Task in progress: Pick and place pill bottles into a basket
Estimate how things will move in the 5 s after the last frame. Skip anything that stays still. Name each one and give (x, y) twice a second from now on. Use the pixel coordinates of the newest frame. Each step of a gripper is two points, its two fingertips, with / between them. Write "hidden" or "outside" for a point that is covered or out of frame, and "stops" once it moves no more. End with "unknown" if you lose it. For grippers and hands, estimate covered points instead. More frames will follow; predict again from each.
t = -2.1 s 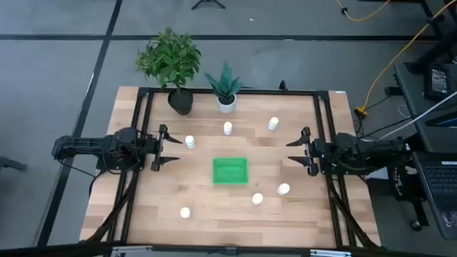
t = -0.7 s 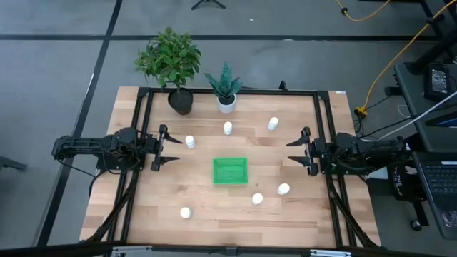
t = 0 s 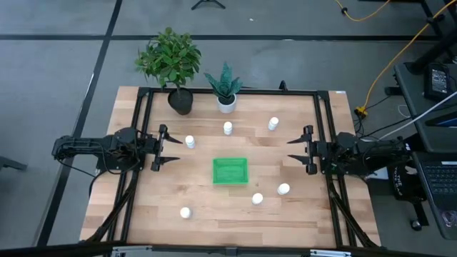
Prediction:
robot's left gripper: (183, 144)/(180, 158) (182, 137)/(182, 151) (177, 130)/(175, 144) (178, 130)/(175, 141) (174, 117)/(174, 124) (173, 112)/(173, 118) (181, 112)/(180, 124) (184, 114)/(185, 125) (183, 112)/(184, 123) stops
robot's right gripper: (288, 155)/(287, 143) (298, 148)/(294, 137) (309, 142)/(303, 132) (308, 129)/(304, 121) (301, 122)/(304, 117) (287, 127)/(294, 115) (269, 118)/(275, 107) (274, 125)/(279, 115) (271, 128)/(277, 118) (272, 129)/(276, 121) (269, 132)/(271, 126)

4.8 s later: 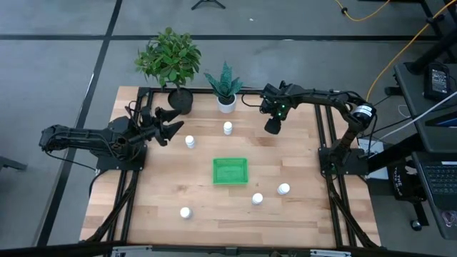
white pill bottle: hidden (250, 132) (242, 154) (235, 167) (232, 165) (225, 149) (231, 159) (235, 163) (238, 164) stops
robot's left gripper: (182, 111)/(184, 122) (181, 114)/(188, 124) (182, 116)/(189, 128) (185, 122)/(190, 135) (186, 123)/(190, 137) (186, 124)/(190, 137) (182, 120)/(189, 133) (183, 122)/(189, 135) (184, 122)/(190, 135) (184, 122)/(190, 136) (179, 129)/(184, 145)
robot's right gripper: (272, 128)/(275, 123) (258, 133)/(259, 126) (245, 156)/(245, 149) (238, 174)/(238, 167) (237, 168)/(236, 162) (227, 148)/(226, 142) (237, 162)/(238, 155) (240, 167)/(241, 160) (244, 169)/(246, 161) (236, 167)/(239, 156) (224, 137)/(229, 123)

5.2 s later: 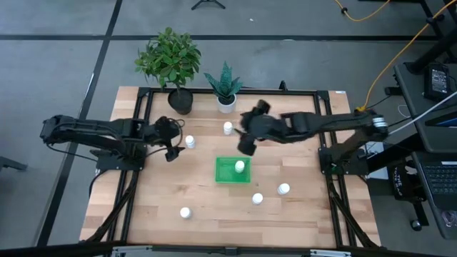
white pill bottle: (190, 142) (190, 142) (190, 142) (191, 141) (212, 141) (226, 153) (226, 163) stops
robot's left gripper: (180, 132)/(186, 148) (186, 129)/(193, 143) (190, 135)/(197, 147) (194, 137)/(197, 143) (216, 137)/(217, 145) (229, 152)/(229, 160) (227, 163)/(227, 171) (226, 158)/(227, 170) (228, 142)/(230, 156) (224, 115)/(230, 131) (218, 117)/(223, 133)
robot's right gripper: (236, 129)/(242, 115) (264, 126)/(270, 114) (268, 124)/(273, 111) (267, 125)/(273, 112) (267, 125)/(273, 112) (267, 128)/(272, 115) (267, 133)/(271, 119) (267, 135)/(271, 121) (264, 141)/(266, 127) (246, 133)/(246, 121) (231, 130)/(231, 116)

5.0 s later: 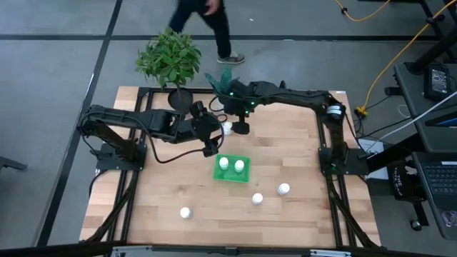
white pill bottle: (228, 128) (228, 128) (228, 128) (227, 128) (227, 130) (234, 122) (247, 119) (255, 154) (245, 173) (242, 176) (242, 175)
robot's left gripper: (218, 117)/(223, 133) (211, 109)/(218, 125) (211, 109)/(218, 125) (211, 109)/(218, 125) (206, 103)/(214, 118) (189, 86)/(201, 100) (175, 88)/(188, 101) (176, 88)/(188, 102) (178, 93)/(190, 107) (180, 98)/(191, 113) (180, 99)/(191, 114)
robot's right gripper: (231, 130)/(231, 116) (229, 136)/(229, 123) (227, 134)/(226, 123) (227, 132)/(227, 125) (228, 133)/(228, 128) (226, 124)/(225, 118) (250, 119)/(249, 111) (260, 161)/(258, 152) (246, 178)/(245, 170) (243, 180)/(243, 172) (242, 176)/(241, 168)

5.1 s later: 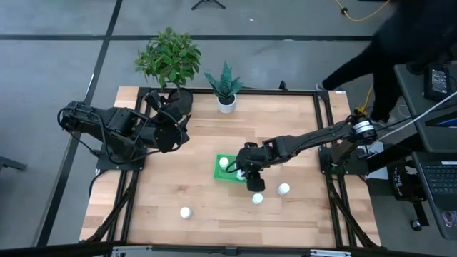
robot's left gripper: (180, 99)/(191, 114) (180, 98)/(191, 113) (180, 98)/(191, 113) (180, 98)/(191, 113) (180, 98)/(191, 113) (179, 98)/(190, 114) (189, 131)/(195, 147) (190, 174)/(195, 190) (170, 201)/(178, 218) (182, 202)/(192, 221) (182, 204)/(192, 221)
robot's right gripper: (243, 176)/(242, 168) (243, 177)/(242, 169) (242, 179)/(242, 172) (242, 181)/(242, 172) (241, 183)/(242, 172) (244, 175)/(244, 163) (265, 136)/(269, 123) (289, 149)/(288, 135) (287, 150)/(285, 135) (284, 153)/(283, 138) (284, 153)/(282, 139)

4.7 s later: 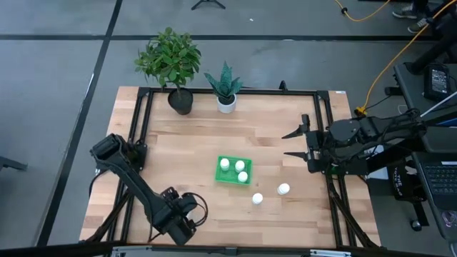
robot's left gripper: (181, 202)/(191, 220) (182, 204)/(193, 220) (186, 207)/(190, 214) (200, 201)/(205, 209) (219, 175)/(221, 184) (229, 163)/(231, 172) (233, 171)/(234, 179) (234, 173)/(235, 181) (235, 172)/(236, 181) (235, 173)/(236, 182) (235, 174)/(236, 185)

